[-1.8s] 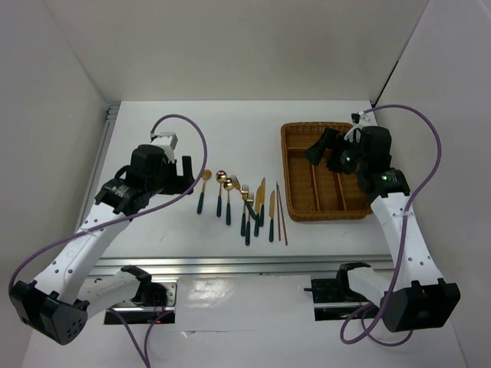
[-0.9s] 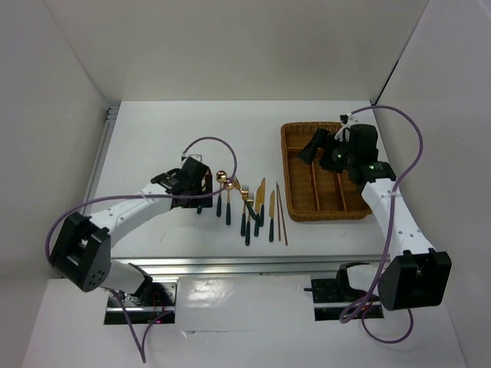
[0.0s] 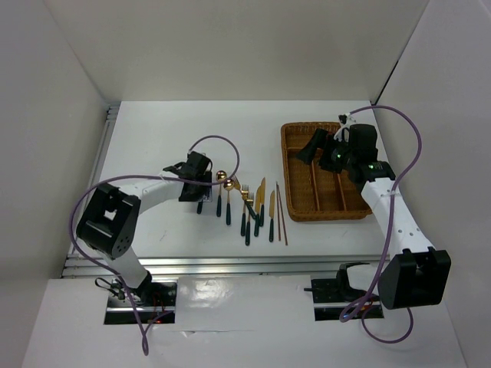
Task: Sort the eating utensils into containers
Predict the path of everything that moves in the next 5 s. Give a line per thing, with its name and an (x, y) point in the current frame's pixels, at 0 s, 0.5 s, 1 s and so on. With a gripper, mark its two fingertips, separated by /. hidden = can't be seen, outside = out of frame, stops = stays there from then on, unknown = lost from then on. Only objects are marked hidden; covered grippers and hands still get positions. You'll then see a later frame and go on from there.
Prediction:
gold spoon with dark green handle: (203, 192) (204, 191) (206, 189) (215, 166) (219, 160) (219, 159) (228, 157) (278, 143) (299, 158) (302, 179) (305, 183)
robot's left gripper: (191, 200)/(207, 200) (200, 196)/(208, 196) (204, 195)/(207, 194) (216, 166)/(219, 165) (222, 166)/(224, 165) (223, 167)/(226, 166) (216, 168)/(229, 162) (197, 169)/(220, 163) (193, 183)/(216, 180) (196, 190)/(219, 189) (200, 198)/(221, 197)
robot's right gripper: (296, 155)/(316, 161) (297, 154)/(317, 161) (289, 157)/(308, 162) (252, 188)/(269, 184) (219, 186)/(241, 181) (218, 179)/(234, 176) (223, 178)/(227, 177) (268, 162)/(272, 162) (304, 180)/(308, 181) (297, 196)/(302, 196) (287, 184)/(311, 185)

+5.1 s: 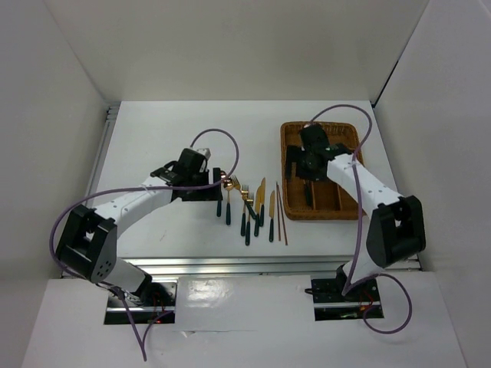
gold spoon with dark green handle: (220, 193) (220, 193) (220, 193) (219, 193) (233, 189) (268, 180) (295, 172) (296, 180) (296, 184) stops
robot's left gripper: (201, 199)/(222, 198) (209, 214)/(226, 214) (213, 203)/(227, 203) (218, 204)/(218, 204) (213, 190)/(217, 190) (262, 185)/(265, 185) (297, 184)/(300, 184) (297, 187)/(304, 186) (280, 188)/(297, 186) (221, 205)/(238, 204) (218, 218)/(231, 217)
robot's right gripper: (287, 178)/(312, 179) (292, 162)/(319, 164) (286, 173)/(311, 175) (288, 171)/(314, 175) (296, 172)/(322, 179) (314, 174)/(339, 186) (318, 170)/(343, 183) (318, 169)/(343, 183) stops

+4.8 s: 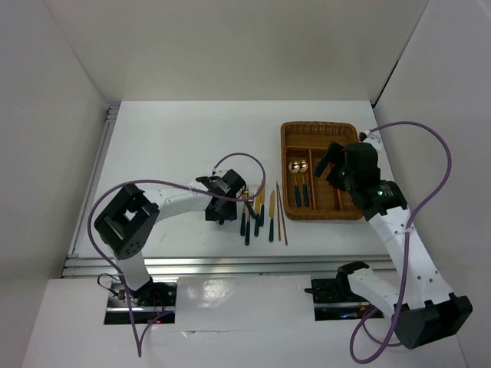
gold spoon with dark green handle: (226, 202) (229, 197) (238, 191) (270, 182) (297, 175) (290, 185) stops
gold fork with dark green handle: (245, 197) (245, 197) (245, 197) (245, 197) (245, 197) (245, 197) (245, 197) (245, 197) (244, 197) (242, 195) (247, 186)
robot's left gripper: (216, 219)/(231, 219) (227, 213)/(229, 213) (238, 194)/(242, 194) (289, 184)/(293, 184) (295, 190)/(299, 190) (294, 185)/(310, 184) (247, 178)/(264, 176) (235, 204)/(250, 200) (240, 204)/(249, 202) (244, 203)/(244, 203) (247, 187)/(247, 187)
robot's right gripper: (316, 167)/(341, 179) (317, 167)/(342, 180) (317, 167)/(343, 180) (321, 168)/(346, 181) (327, 165)/(353, 179) (325, 166)/(351, 179) (319, 168)/(344, 180) (316, 171)/(341, 182) (316, 171)/(342, 183) (319, 173)/(344, 185) (320, 173)/(346, 185)

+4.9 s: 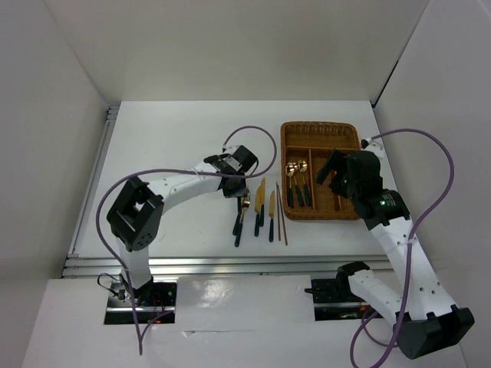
gold spoon with dark green handle: (305, 183) (305, 183) (305, 183) (305, 183) (305, 183) (305, 183) (305, 183) (305, 183) (296, 180) (284, 177) (271, 177)
gold spoon with dark green handle: (297, 184) (297, 184) (297, 184) (297, 184) (297, 184) (297, 184) (297, 184) (297, 184) (288, 180) (276, 176) (262, 175)
gold spoon with dark green handle: (290, 185) (290, 185) (290, 185) (290, 185) (290, 185) (290, 185) (290, 185) (290, 185) (282, 181) (270, 177) (256, 176)
gold fork with dark green handle: (239, 187) (277, 183) (315, 178) (325, 178) (326, 188) (326, 188) (326, 188) (326, 188) (317, 185) (305, 182) (291, 182)
gold fork with dark green handle: (240, 210) (240, 210) (240, 210) (240, 210) (240, 210) (240, 210) (240, 210) (239, 209) (238, 209) (230, 209) (216, 204)
gold knife with dark green handle: (258, 211) (258, 211) (258, 211) (258, 211) (258, 211) (258, 211) (258, 211) (258, 211) (256, 211) (252, 211) (243, 215)
gold knife with dark green handle: (262, 202) (262, 202) (262, 202) (262, 202) (262, 202) (262, 202) (262, 202) (262, 202) (260, 202) (254, 203) (241, 208)
gold knife with dark green handle: (272, 216) (272, 216) (272, 216) (272, 216) (272, 216) (272, 216) (272, 216) (272, 216) (267, 217) (261, 217) (254, 219)
copper chopstick: (278, 211) (278, 211) (278, 211) (278, 211) (278, 211) (278, 211) (278, 211) (278, 211) (271, 210) (261, 211) (253, 215)
copper chopstick: (282, 215) (282, 215) (282, 215) (282, 215) (282, 215) (282, 215) (282, 215) (282, 215) (274, 214) (264, 213) (255, 216)
brown wicker cutlery tray: (322, 170) (322, 170) (322, 170) (322, 170) (322, 170) (322, 170) (322, 170) (322, 170) (315, 168) (305, 166) (290, 166)
robot's left gripper: (240, 196)/(240, 196) (290, 177)/(290, 177) (316, 187)/(316, 187) (322, 182)/(332, 179) (297, 185)/(312, 182) (243, 190)/(257, 190) (218, 218)/(230, 219) (228, 224)/(239, 226) (233, 223)/(236, 223) (225, 222)/(229, 223) (212, 221)/(215, 221)
robot's right gripper: (319, 173)/(344, 185) (325, 171)/(350, 185) (332, 163)/(356, 180) (332, 164)/(356, 181) (331, 165)/(355, 182) (315, 183)/(339, 195) (305, 185)/(327, 194) (299, 188)/(317, 194) (302, 193)/(308, 194) (283, 188)/(288, 189) (268, 190)/(272, 190)

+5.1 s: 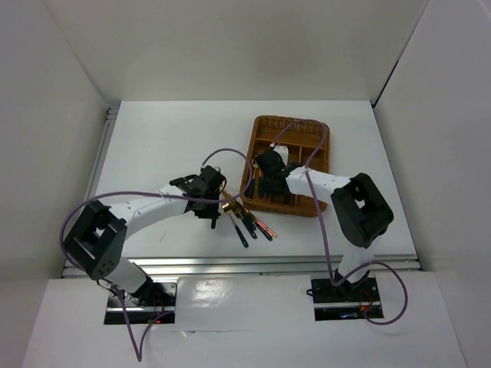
gold fork with dark green handle: (216, 202) (237, 161) (279, 168) (284, 177) (287, 183) stops
gold fork with dark green handle: (234, 223) (234, 223) (234, 223) (234, 223) (234, 223) (234, 223) (234, 223) (234, 223) (230, 224) (251, 188) (276, 172)
robot's left gripper: (212, 217)/(216, 217) (234, 178)/(237, 178) (280, 184)/(283, 185) (283, 192)/(290, 193) (271, 182)/(288, 183) (226, 219)/(241, 213) (229, 228)/(242, 222) (232, 230)/(238, 227) (235, 229)/(236, 228) (238, 197)/(240, 197) (285, 177)/(287, 178)
robot's right gripper: (267, 190)/(274, 191) (274, 167)/(299, 172) (312, 168)/(337, 179) (314, 171)/(340, 182) (313, 171)/(339, 182) (310, 174)/(336, 185) (309, 176)/(335, 187) (309, 176)/(335, 187) (310, 177)/(335, 187) (311, 176)/(336, 187) (318, 173)/(344, 185)

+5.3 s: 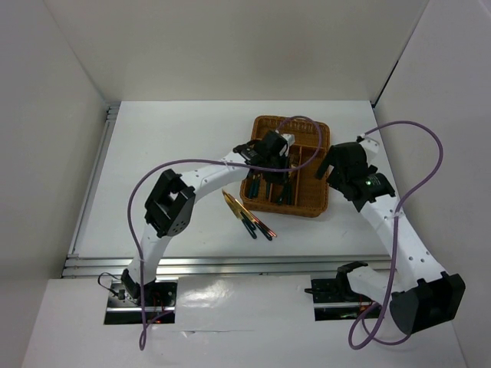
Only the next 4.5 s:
gold knife with dark green handle: (241, 215) (241, 215) (241, 215) (241, 215) (240, 216) (239, 210) (249, 190) (297, 165) (309, 179) (304, 182)
robot's left gripper: (287, 184)/(288, 185) (275, 177)/(291, 179) (241, 209)/(257, 205) (239, 224)/(251, 218) (241, 226)/(245, 224) (236, 229)/(239, 228) (244, 194)/(248, 194) (295, 183)/(298, 184) (308, 187)/(312, 187) (293, 186)/(308, 187)
robot's right gripper: (323, 172)/(349, 185) (323, 172)/(349, 185) (320, 173)/(345, 185) (319, 174)/(345, 186) (320, 174)/(345, 186) (320, 174)/(345, 186) (321, 174)/(347, 186) (329, 167)/(355, 182) stops

